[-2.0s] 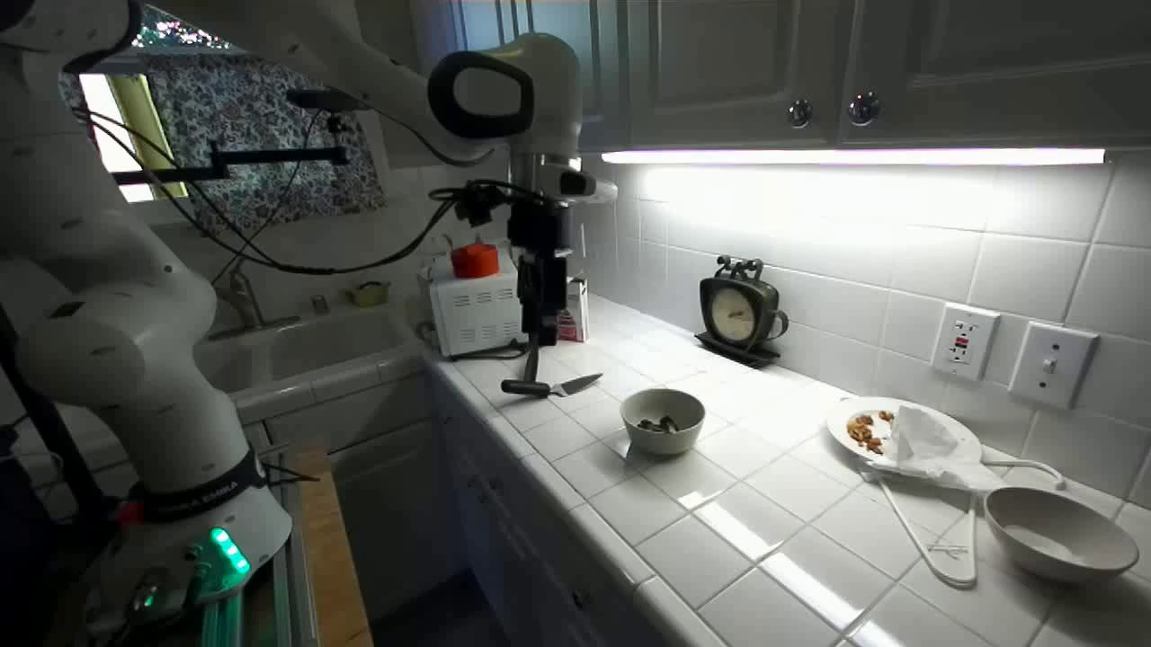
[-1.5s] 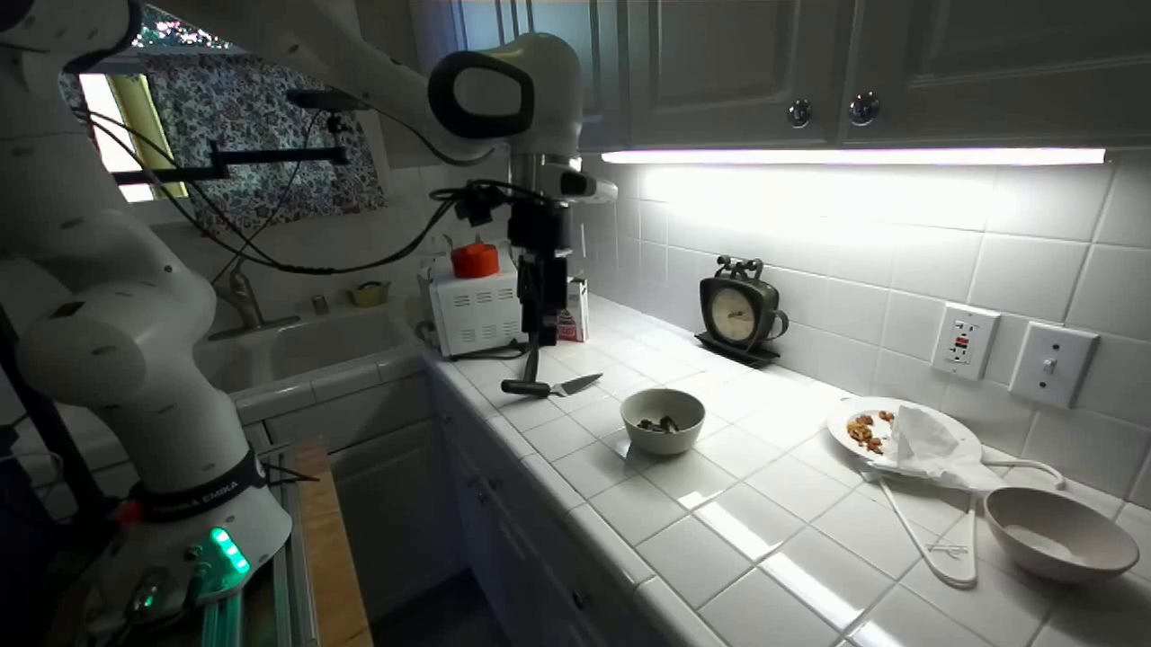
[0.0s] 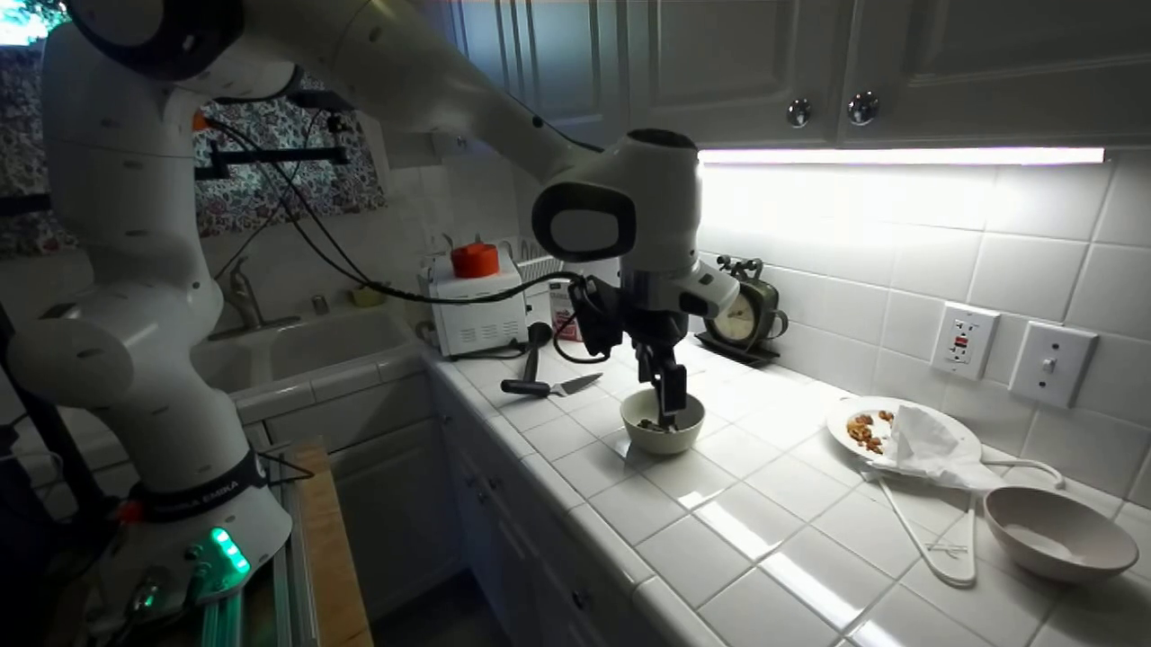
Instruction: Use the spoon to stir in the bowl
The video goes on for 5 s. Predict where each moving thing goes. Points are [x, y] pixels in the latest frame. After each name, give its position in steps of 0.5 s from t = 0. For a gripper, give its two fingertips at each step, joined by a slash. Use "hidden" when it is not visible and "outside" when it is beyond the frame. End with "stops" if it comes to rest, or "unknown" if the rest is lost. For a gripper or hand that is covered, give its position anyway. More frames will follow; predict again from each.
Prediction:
gripper: [667, 424]/[648, 385] [669, 434]/[649, 395] [666, 445]/[644, 403] [665, 454]/[644, 414] [676, 450]/[657, 411] [682, 455]/[666, 421] [678, 462]/[663, 428] [676, 461]/[663, 431] [680, 454]/[671, 434] [683, 447]/[677, 436] [686, 447]/[680, 435]

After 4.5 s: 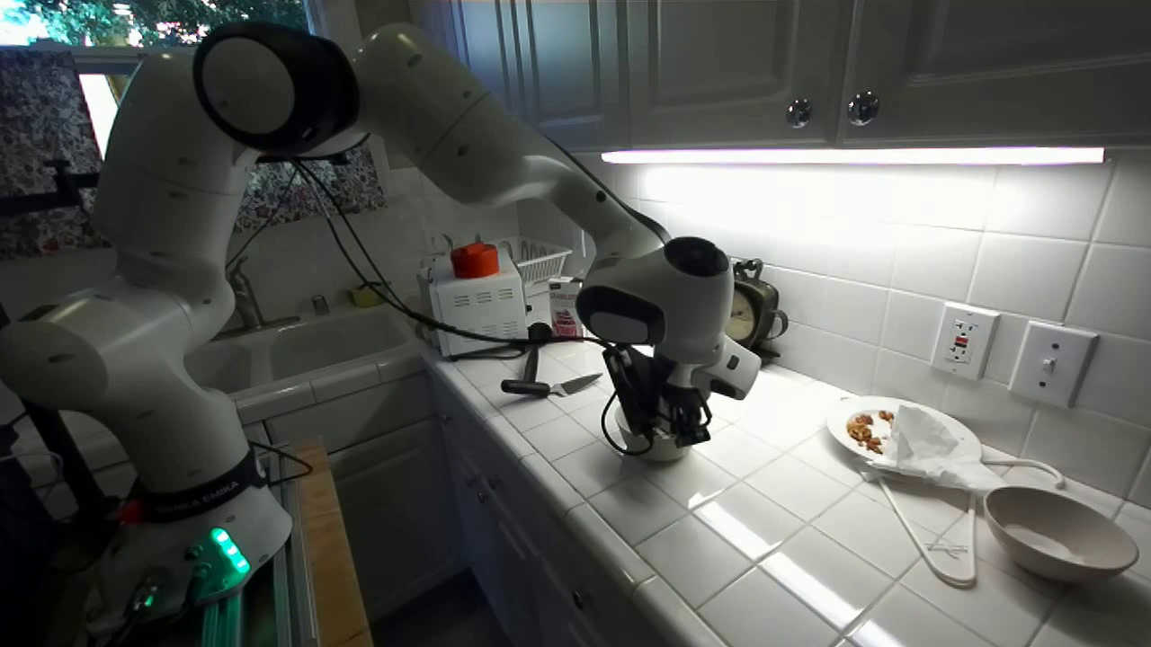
small metal spoon: hidden hidden hidden [674, 428] [661, 421] [656, 403] [671, 390] [674, 397] [673, 409] [674, 416] [676, 422]
gripper: [683, 447]/[677, 436] [687, 447]/[681, 435] [696, 442]/[691, 433] [701, 431]/[699, 428] [685, 419]/[685, 418] [678, 379]/[677, 378] [691, 359]/[690, 358] [692, 366]/[691, 365] [687, 379]/[686, 378] [685, 389]/[684, 388] [684, 398]/[683, 397]

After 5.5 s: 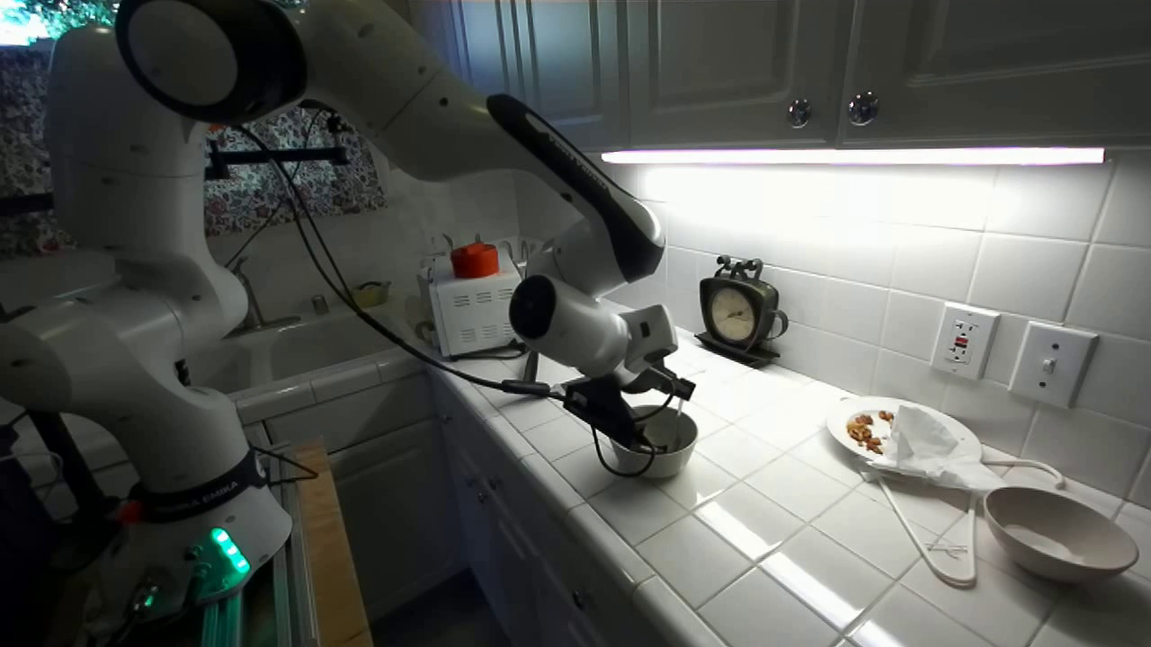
gripper: [684, 396]/[683, 396] [676, 389]/[675, 389] [667, 391]/[666, 390] [666, 402]/[664, 402] [675, 397]/[674, 397] [671, 392]/[669, 392] [665, 393]/[664, 393] [655, 399]/[654, 398] [676, 401]/[675, 401] [680, 399]/[679, 398] [672, 393]/[671, 393]

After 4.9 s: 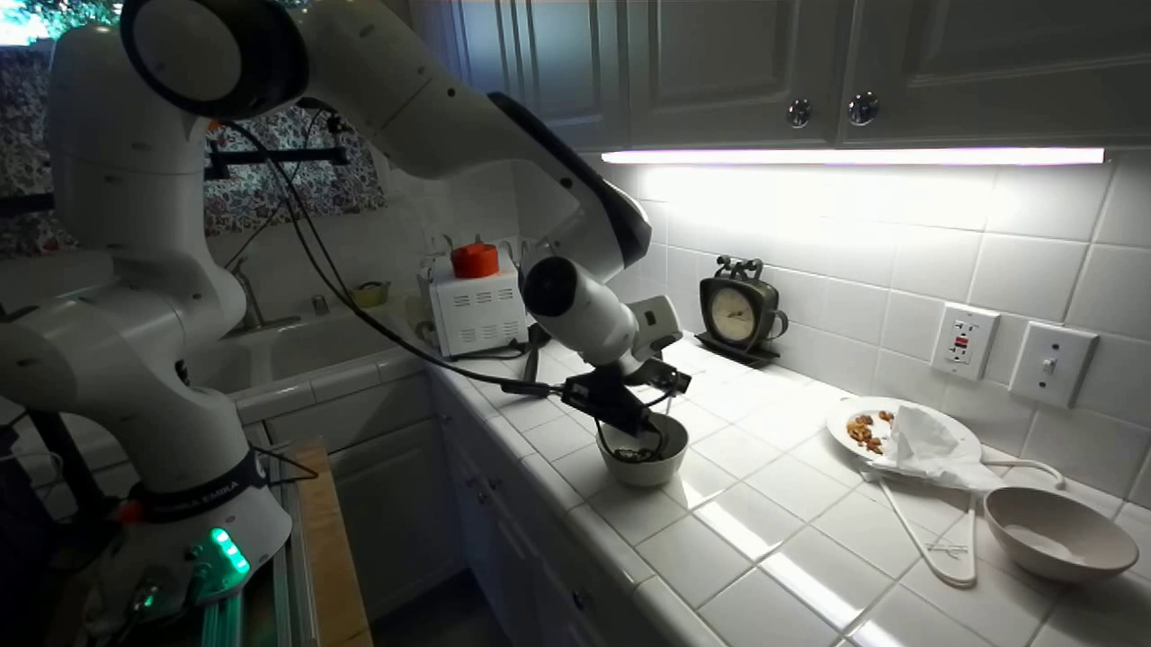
small metal spoon: [664, 422] [657, 423] [651, 424] [648, 428] [656, 431] [658, 431] [659, 424] [654, 424] [652, 424] [643, 426] [640, 430]
gripper: [673, 394]/[672, 394] [669, 392]/[667, 391] [659, 395]/[658, 394] [657, 400]/[655, 400] [665, 409]/[664, 408] [669, 409]/[667, 409] [669, 394]/[668, 394] [662, 398]/[660, 397] [661, 396]/[659, 396] [648, 396]/[647, 396] [641, 403]/[640, 402]

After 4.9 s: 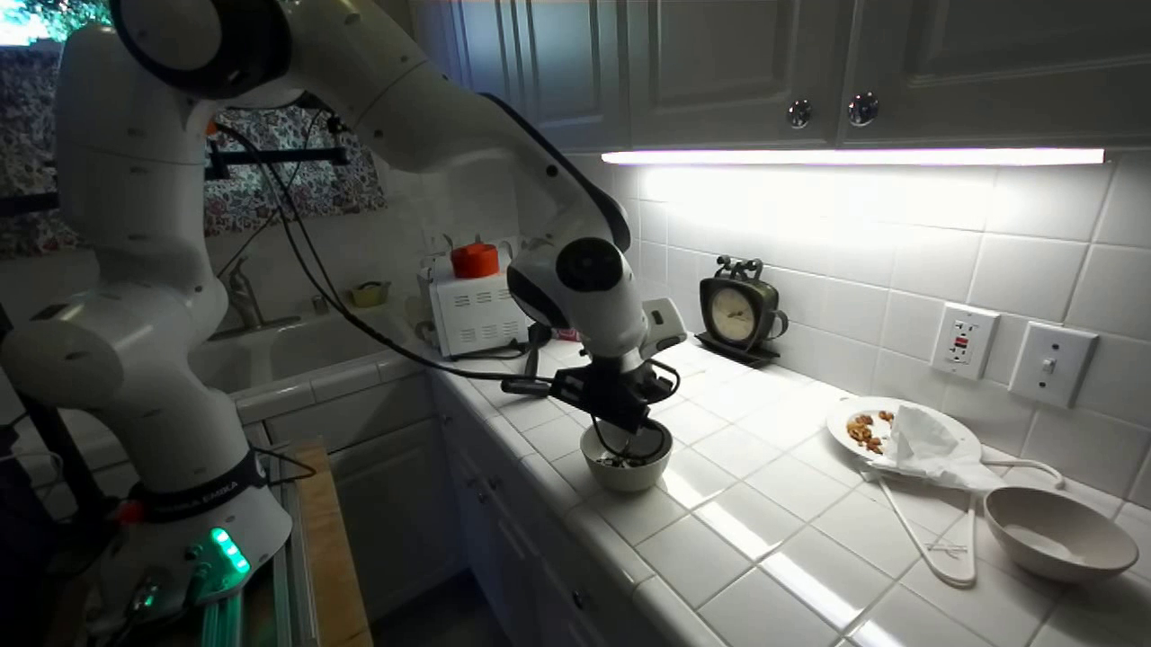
gripper: [641, 402]/[639, 402] [656, 408]/[655, 407] [662, 404]/[660, 403] [651, 395]/[649, 395] [637, 396]/[635, 396] [647, 406]/[646, 405] [659, 408]/[658, 407] [655, 401]/[653, 400] [651, 407]/[650, 407] [670, 409]/[669, 408] [675, 415]/[674, 414]

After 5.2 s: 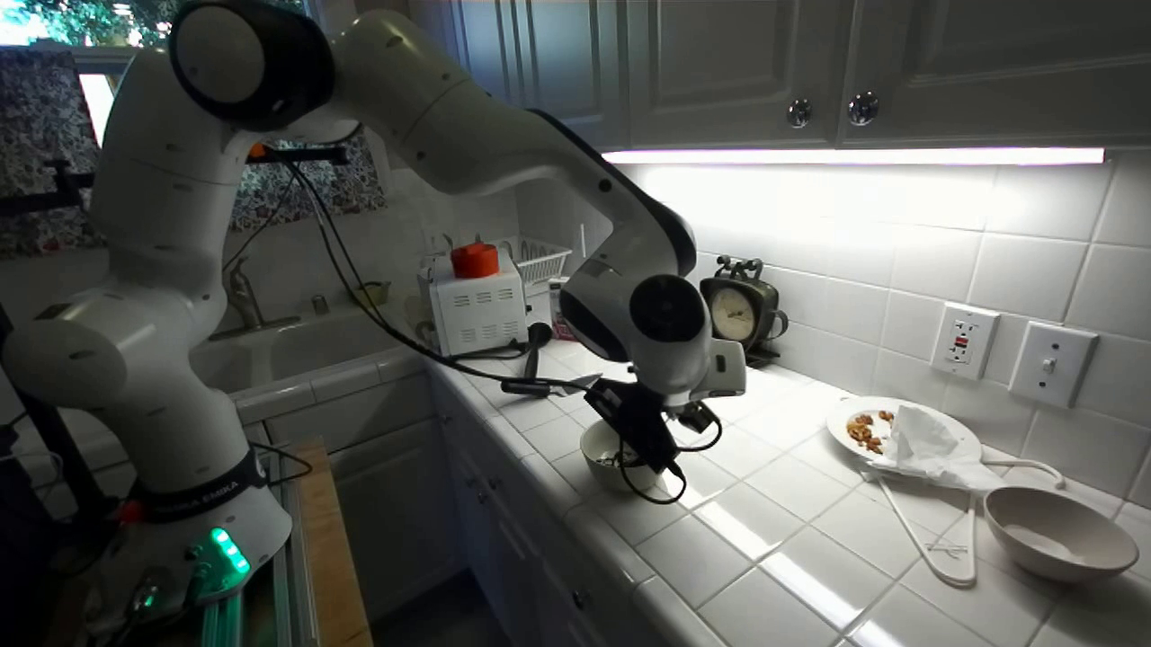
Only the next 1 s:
gripper: [673, 418]/[672, 417] [678, 421]/[673, 416] [695, 432]/[668, 406]

